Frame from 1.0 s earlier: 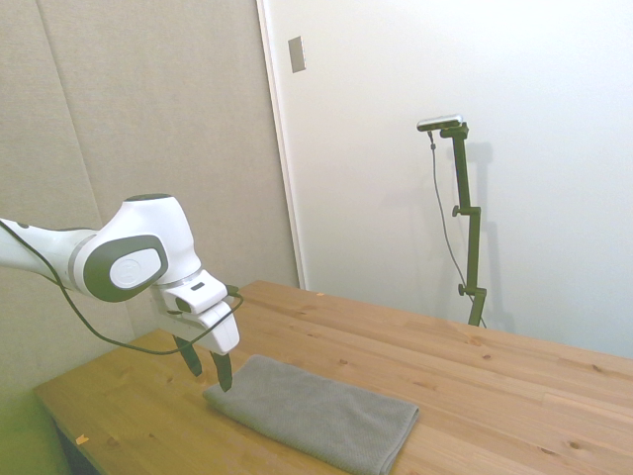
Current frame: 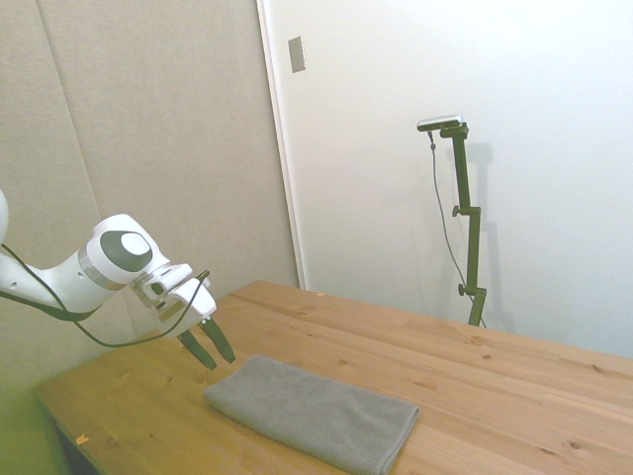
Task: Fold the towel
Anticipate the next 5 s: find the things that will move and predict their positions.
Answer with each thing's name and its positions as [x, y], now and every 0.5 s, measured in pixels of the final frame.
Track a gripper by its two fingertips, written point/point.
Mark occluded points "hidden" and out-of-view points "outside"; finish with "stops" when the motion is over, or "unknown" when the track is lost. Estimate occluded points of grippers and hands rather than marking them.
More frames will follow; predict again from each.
gray towel: [313, 412] [313, 412] [313, 412] [313, 412] [313, 412] [313, 412] [315, 412] [319, 408] [328, 403] [341, 410] [354, 418]
gripper: [232, 358]/[216, 365] [226, 347]/[212, 359] [230, 359]/[216, 370] [249, 364]/[236, 376] [256, 367]/[243, 378] [256, 373]/[247, 381] [259, 374]/[256, 376] [273, 355]/[273, 355] [299, 345]/[299, 345] [330, 349]/[330, 349] [364, 382]/[364, 382]

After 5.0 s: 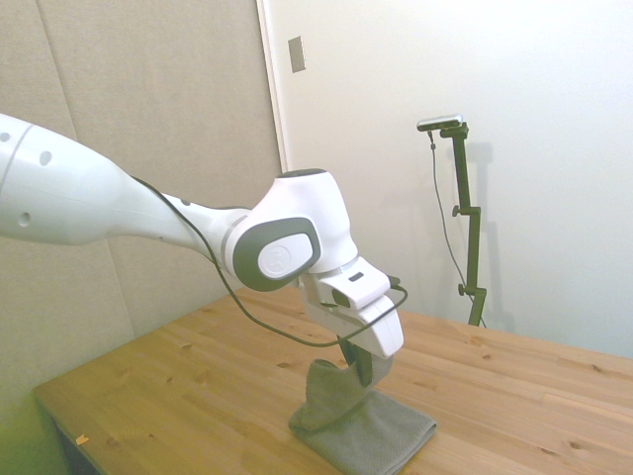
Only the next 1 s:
gray towel: [354, 418] [365, 424] [367, 427]
gripper: [364, 382]/[364, 382] [386, 409]/[386, 409] [392, 413]/[380, 403]

